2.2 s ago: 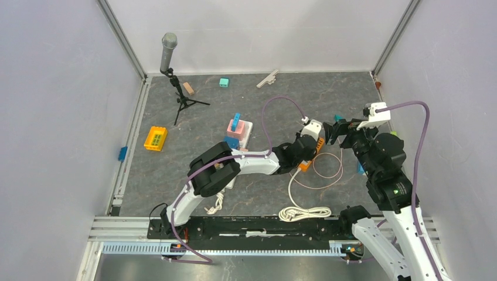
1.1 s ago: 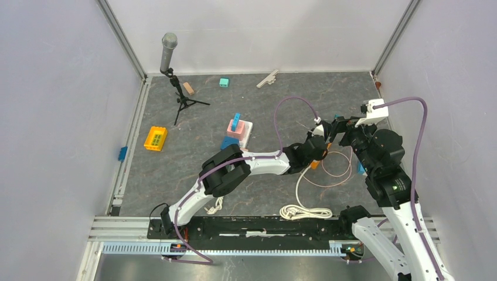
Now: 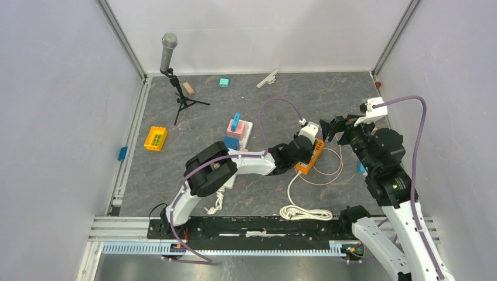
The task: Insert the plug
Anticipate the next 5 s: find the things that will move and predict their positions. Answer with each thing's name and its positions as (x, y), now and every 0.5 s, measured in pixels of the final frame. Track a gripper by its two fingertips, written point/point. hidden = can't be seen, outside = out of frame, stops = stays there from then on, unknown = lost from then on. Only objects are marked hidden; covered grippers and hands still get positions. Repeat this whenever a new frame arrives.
orange power strip: (310, 157) (293, 161) (286, 159) stops
robot's left gripper: (303, 149)/(310, 153) (269, 149)/(287, 160) (245, 114)/(268, 120) (231, 102)/(253, 105) (231, 94)/(250, 98) (220, 97)/(237, 98) (214, 87)/(230, 85) (220, 79)/(232, 78) (220, 81)/(228, 80) (224, 90)/(226, 90) (225, 91)/(232, 90)
robot's right gripper: (322, 118)/(347, 114) (321, 118)/(346, 113) (318, 118)/(342, 114) (313, 118)/(336, 115) (304, 119)/(326, 117) (300, 124)/(321, 121) (296, 124)/(316, 122) (296, 123)/(316, 121) (296, 123)/(316, 121) (283, 108)/(301, 105) (251, 94)/(265, 92)

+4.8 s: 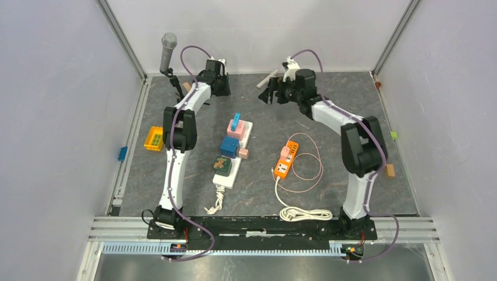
teal plug adapter: hidden (224, 82) (228, 82) (233, 82) (238, 84) (244, 86) (257, 89) (273, 103) (281, 121) stops
robot's left gripper: (228, 94)/(231, 94) (223, 78)/(230, 76) (217, 80)/(220, 76) (225, 82)/(229, 78) (237, 86)/(244, 81) (236, 84)/(243, 78) (251, 88)/(253, 86) (267, 99)/(269, 98) (271, 123)/(281, 119) (250, 102)/(265, 99) (236, 103)/(252, 101)
robot's right gripper: (260, 96)/(275, 94) (249, 96)/(262, 94) (252, 109)/(264, 108) (254, 110)/(266, 108) (261, 111)/(274, 110) (262, 110)/(275, 110) (268, 113)/(281, 112) (277, 110)/(291, 109) (283, 118)/(299, 115) (272, 116)/(289, 110) (278, 123)/(285, 119)

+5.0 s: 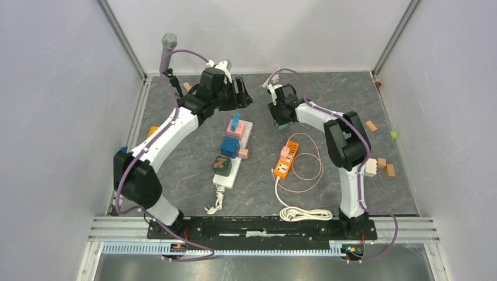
teal plug adapter: (283, 124) (283, 124) (295, 145) (301, 147) hidden hidden hidden hidden (277, 163) stops
robot's left gripper: (236, 103)/(252, 101) (243, 105)/(260, 105) (260, 131)/(277, 135) (284, 145)/(300, 152) (294, 142)/(309, 151) (300, 145)/(304, 148) (289, 147)/(294, 149) (282, 155)/(287, 157) (278, 164)/(282, 166) stops
robot's right gripper: (278, 122)/(285, 119) (278, 120)/(286, 119) (294, 137)/(297, 142) (302, 139)/(299, 145) (302, 139)/(299, 145) (301, 140)/(298, 147) (294, 144)/(297, 154) (301, 155)/(319, 156) (307, 164)/(328, 162) stops

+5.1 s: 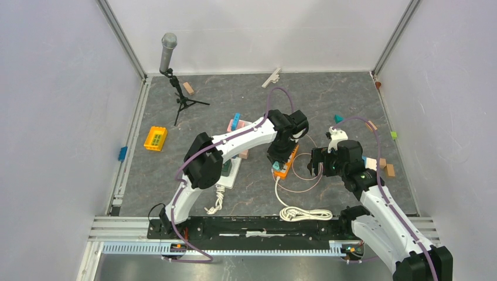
robot's left gripper: (276, 166)/(280, 168) (275, 165)/(280, 168) (275, 165)/(279, 167) (274, 165)/(279, 167) (273, 165)/(278, 167) (275, 163)/(279, 165) (275, 161)/(280, 163) (265, 158)/(281, 165) (255, 126)/(275, 129) (188, 132)/(204, 123) (173, 142)/(192, 136)
robot's right gripper: (309, 166)/(329, 162) (308, 166)/(329, 162) (308, 165)/(328, 162) (306, 166)/(325, 163) (302, 166)/(321, 164) (299, 166)/(317, 163) (294, 166)/(310, 165) (294, 166)/(310, 165) (296, 158)/(312, 156) (302, 149)/(322, 147) (329, 153)/(352, 155)

